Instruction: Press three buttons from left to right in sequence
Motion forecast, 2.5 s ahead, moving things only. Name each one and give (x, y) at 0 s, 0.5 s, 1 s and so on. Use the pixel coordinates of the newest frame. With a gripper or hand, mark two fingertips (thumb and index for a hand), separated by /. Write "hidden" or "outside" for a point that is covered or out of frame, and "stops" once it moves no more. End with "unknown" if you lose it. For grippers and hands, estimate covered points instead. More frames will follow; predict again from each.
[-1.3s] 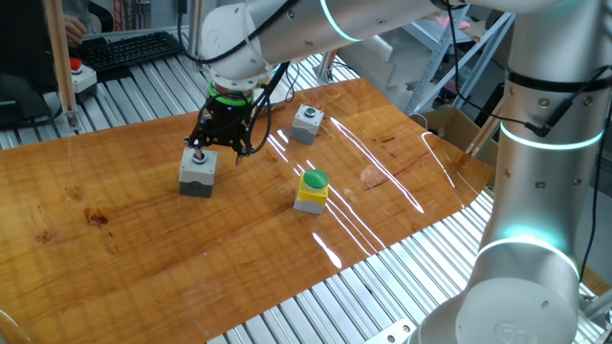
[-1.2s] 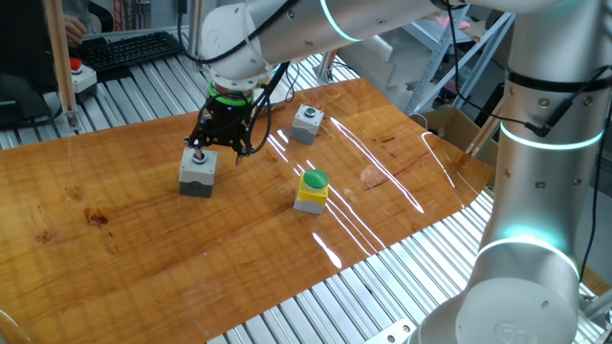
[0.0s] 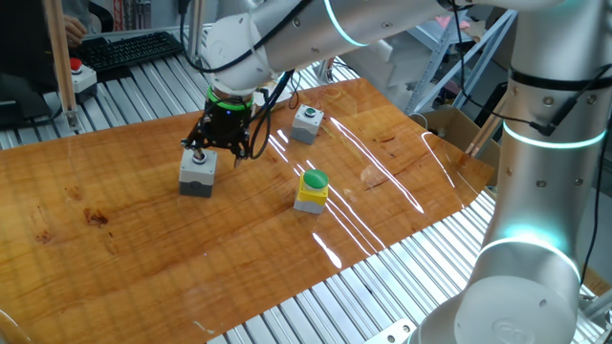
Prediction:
human hand: (81, 26)/(85, 32) (81, 26)/(85, 33) (81, 26)/(85, 33) (87, 27)/(92, 33) (114, 25)/(124, 30) (142, 24)/(156, 28)
gripper: (200, 161)/(233, 166) (203, 154)/(238, 158) (215, 150)/(245, 150) (236, 143)/(248, 141) (247, 138)/(247, 138) (248, 138)/(248, 138)

